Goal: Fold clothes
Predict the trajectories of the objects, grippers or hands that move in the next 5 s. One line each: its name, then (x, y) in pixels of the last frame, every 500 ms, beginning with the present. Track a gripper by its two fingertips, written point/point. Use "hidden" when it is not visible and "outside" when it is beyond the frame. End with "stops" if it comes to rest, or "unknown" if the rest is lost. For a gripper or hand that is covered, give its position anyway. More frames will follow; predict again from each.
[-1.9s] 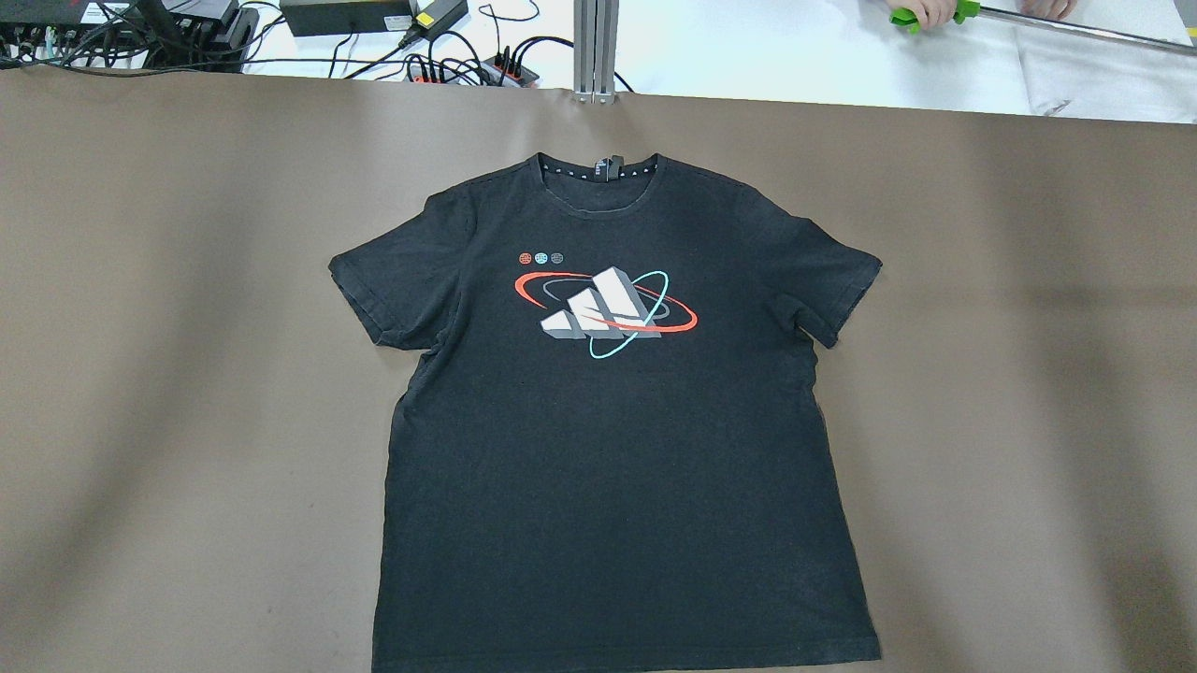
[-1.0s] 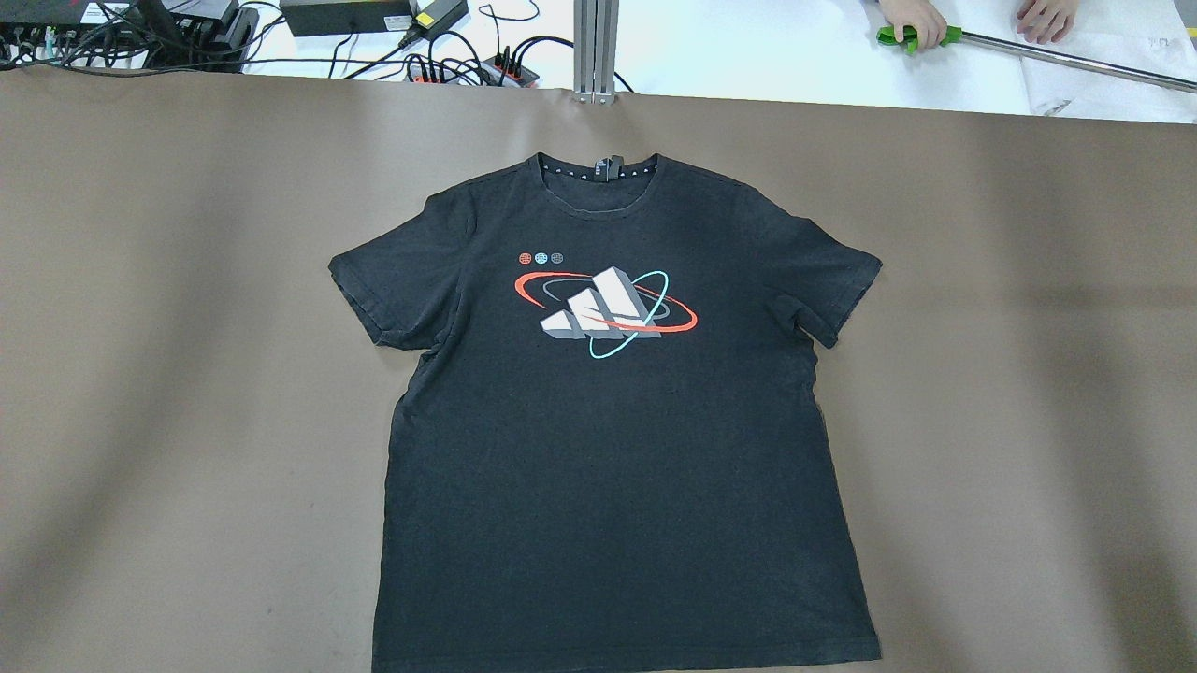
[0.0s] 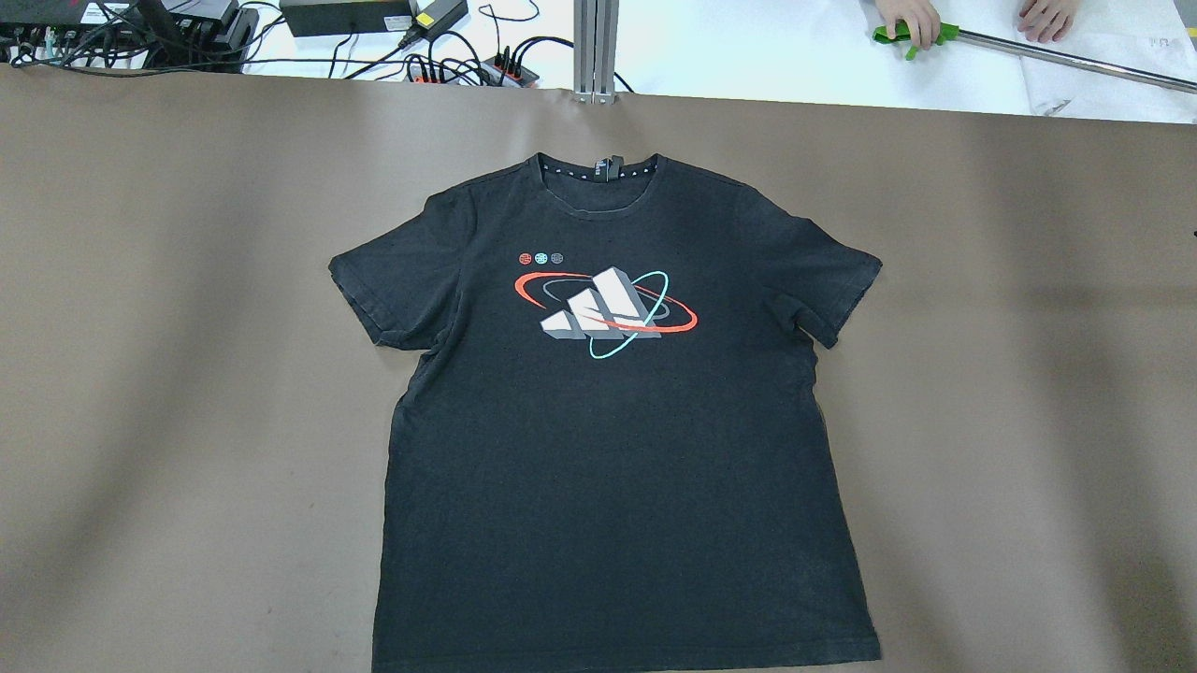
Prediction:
robot's left gripper: outside outside/(5, 107) outside/(40, 112) (32, 83)/(115, 119) (149, 102)/(218, 124) (221, 103)/(285, 116) (278, 111)/(340, 118) (290, 110)/(352, 117) stops
robot's right gripper: (1195, 241)/outside (1158, 210)/outside (1146, 204)/outside (1074, 202)/(1141, 181) (1007, 205)/(1070, 190) (922, 216)/(978, 210) (865, 240)/(920, 238) (856, 258)/(909, 255) (844, 268)/(893, 265) (850, 267)/(873, 266) (845, 255)/(847, 255)

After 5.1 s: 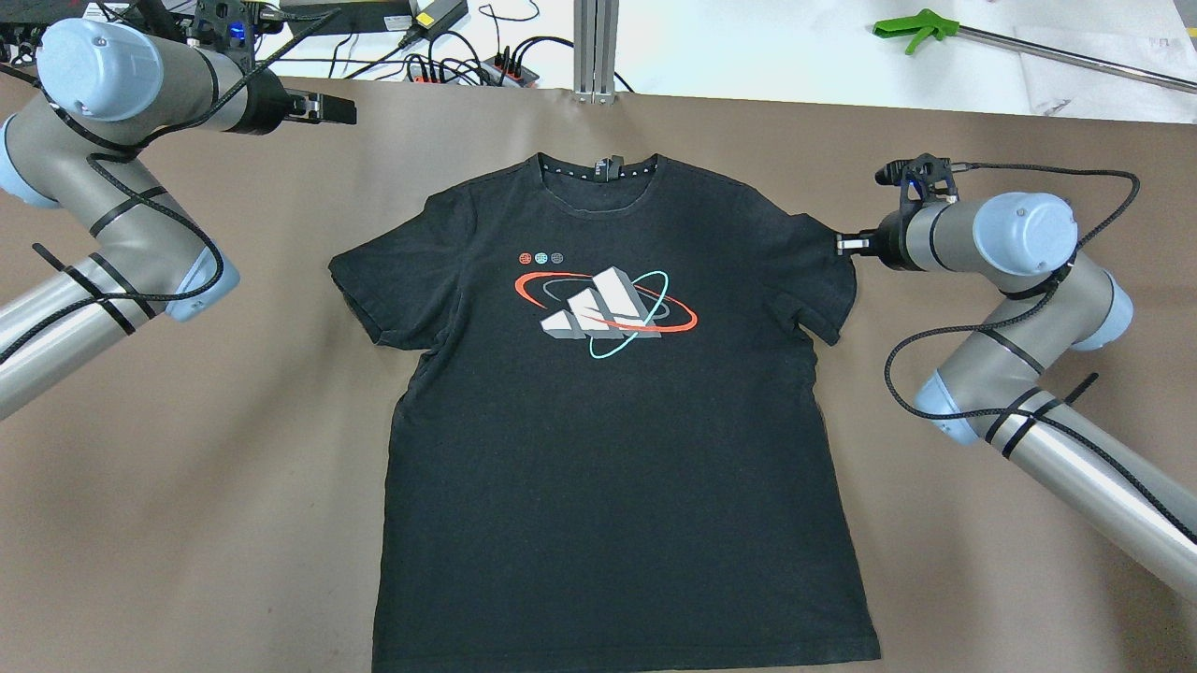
robot's left gripper: (290, 109)/(352, 116) (287, 109)/(349, 116) (284, 111)/(346, 117) (282, 109)/(344, 115) (300, 125)/(361, 129) (354, 179)/(412, 176) (355, 199)/(414, 196) (349, 219)/(408, 218) (312, 246)/(371, 246) (308, 264)/(367, 265) (324, 276)/(379, 278)
robot's right gripper: (837, 245)/(838, 245) (735, 188)/(736, 188) (658, 200)/(660, 200) (634, 196)/(684, 196) (667, 162)/(726, 166) (749, 142)/(807, 148) (808, 156)/(865, 163) (818, 159)/(875, 166) (819, 158)/(875, 165) (821, 161)/(877, 168) (828, 167)/(884, 174)

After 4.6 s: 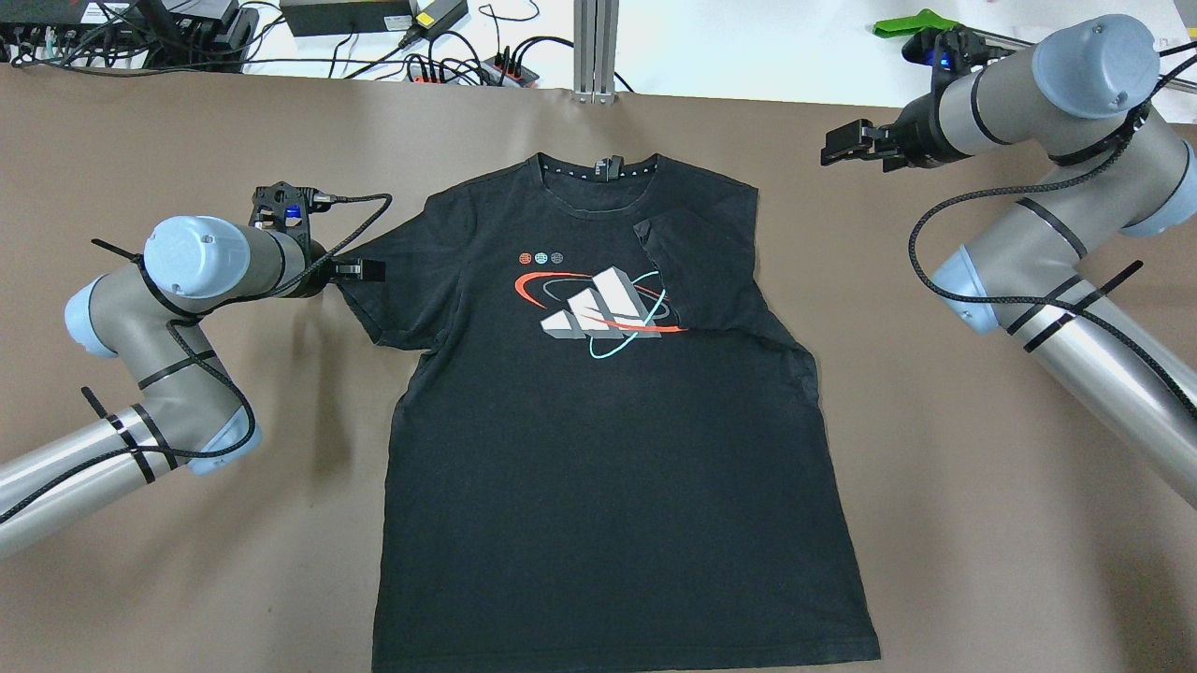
robot's left gripper: (316, 271)/(374, 272) (334, 277)/(376, 278) (364, 278)/(366, 278) (422, 266)/(424, 266) (513, 269)/(515, 269) (535, 278)/(575, 273) (529, 263)/(594, 251) (520, 265)/(588, 251) (451, 316)/(518, 297) (403, 428)/(469, 401) (381, 502)/(448, 477)
robot's right gripper: (823, 163)/(879, 170) (830, 169)/(886, 176) (836, 176)/(892, 183) (839, 180)/(895, 187) (847, 189)/(903, 195) (848, 190)/(905, 197) (851, 188)/(907, 196) (894, 233)/(952, 249) (944, 330)/(1000, 355) (947, 441)/(999, 459) (916, 524)/(965, 530)

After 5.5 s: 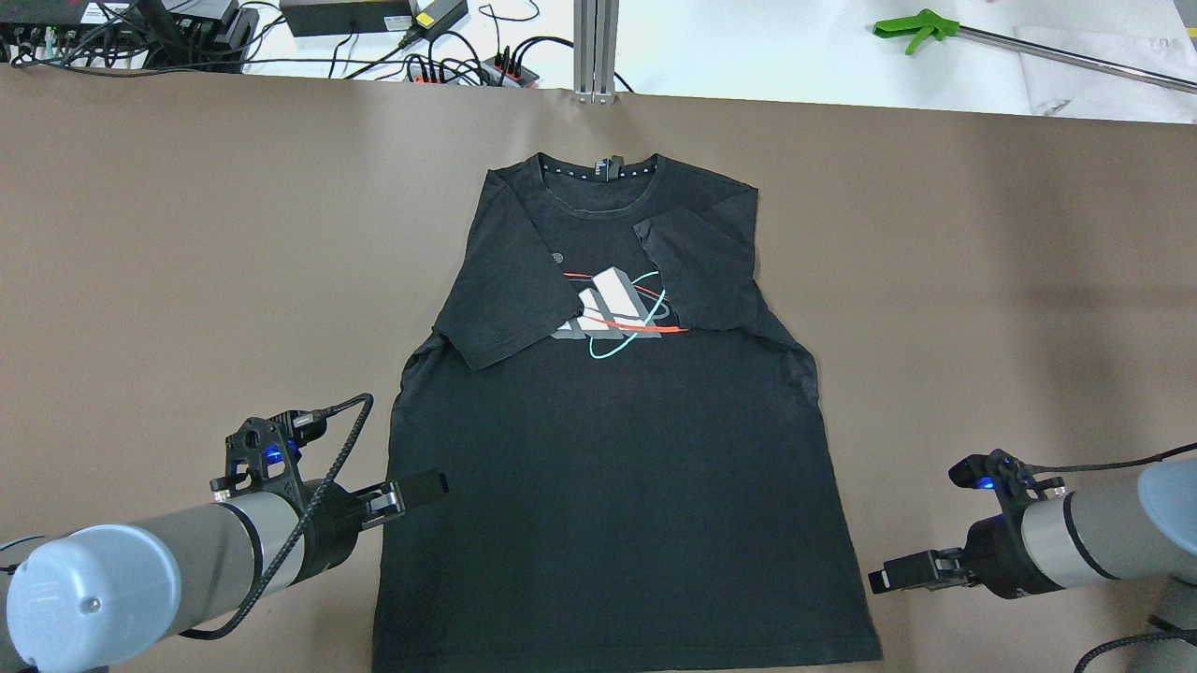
robot's left gripper: (377, 507)/(444, 482) (377, 507)/(444, 483) (376, 507)/(444, 483) (377, 507)/(444, 483) (379, 507)/(446, 483) (378, 507)/(446, 483) (376, 506)/(444, 483) (359, 535)/(425, 514) (340, 591)/(407, 575) (354, 647)/(419, 634) (366, 660)/(430, 647)
robot's right gripper: (872, 580)/(922, 579) (826, 618)/(878, 615) (822, 622)/(873, 620) (823, 621)/(875, 619) (824, 627)/(866, 625) (833, 626)/(837, 626) (825, 629)/(829, 628) (819, 628)/(823, 627) (814, 623)/(818, 622) (809, 617)/(812, 616) (806, 615)/(810, 614)

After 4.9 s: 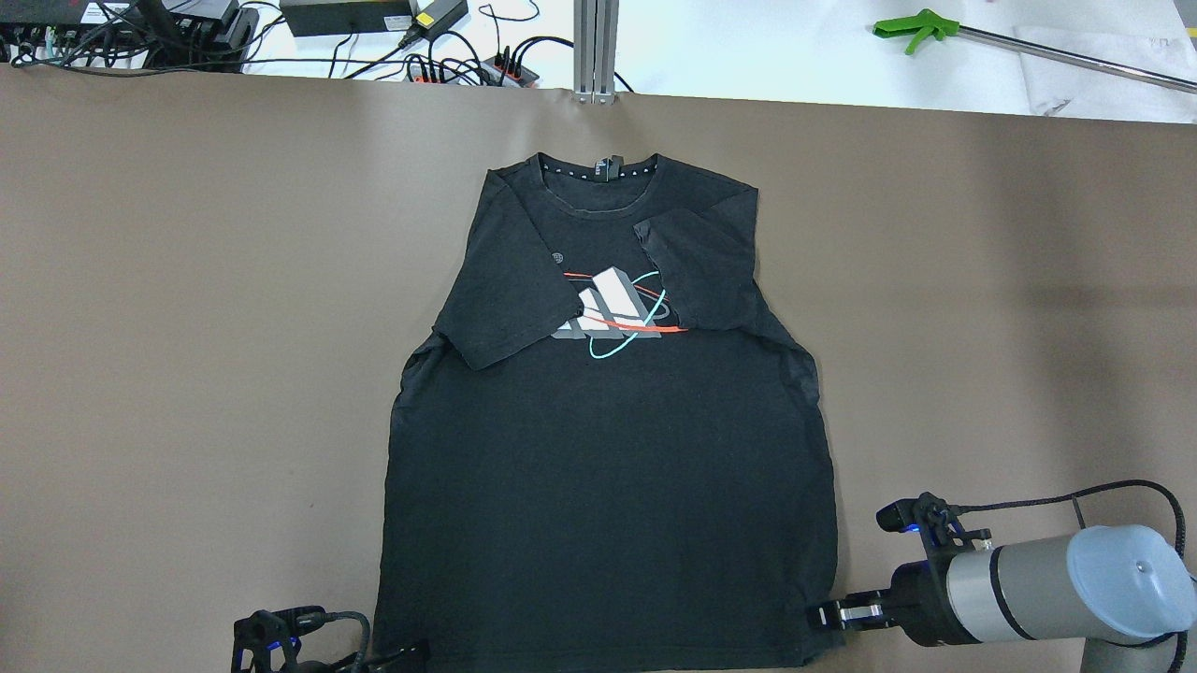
black printed t-shirt: (610, 434) (610, 434) (610, 434) (610, 449) (610, 475) (613, 492) (620, 492) (629, 462) (626, 441) (621, 421) (621, 403)
robot's left gripper: (363, 659)/(427, 647) (376, 655)/(432, 643) (408, 646)/(417, 644) (386, 623)/(388, 623) (355, 608)/(358, 607) outside (361, 645)/(363, 645) (383, 510)/(386, 509) (389, 407)/(391, 406) (400, 322)/(402, 321) (411, 241)/(413, 240)
robot's right gripper: (806, 615)/(810, 615) (807, 615)/(810, 614) (805, 614)/(808, 614) (806, 620)/(810, 619) outside outside (860, 575)/(863, 577) (865, 482)/(868, 484) (826, 398)/(829, 400) (827, 348)/(830, 350) (854, 328)/(857, 330)

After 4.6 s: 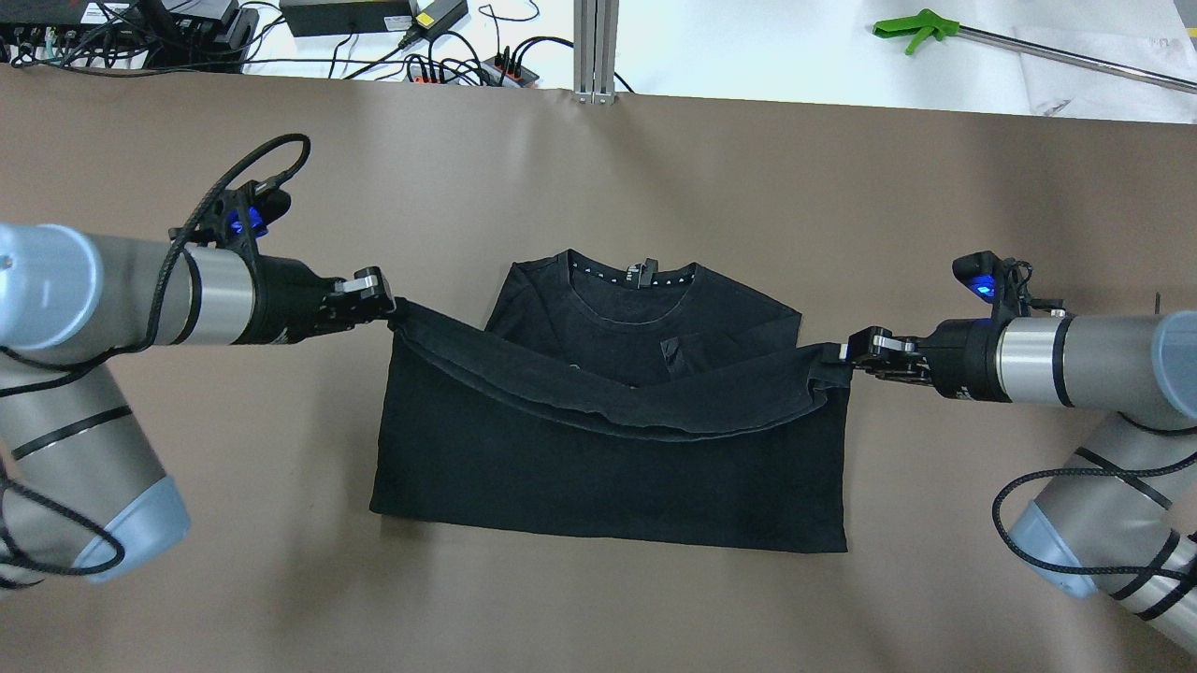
black printed t-shirt: (619, 415) (621, 399) (623, 382) (623, 371) (619, 375) stops
robot's left gripper: (412, 291)/(414, 290) (407, 233)/(409, 232) (401, 224)/(403, 223) (417, 216)/(420, 215) (412, 220)/(426, 212) (383, 226)/(440, 198) (382, 217)/(440, 188) (379, 215)/(437, 185) (374, 215)/(432, 186) (362, 219)/(420, 189) (356, 222)/(413, 193)
robot's right gripper: (839, 336)/(842, 338) (856, 326)/(860, 328) (859, 322)/(862, 323) (825, 296)/(828, 299) (825, 286)/(844, 301) (827, 301)/(869, 337) (819, 381)/(864, 419) (806, 450)/(853, 482) (790, 484)/(838, 514) (785, 497)/(818, 516) (784, 513)/(787, 514)

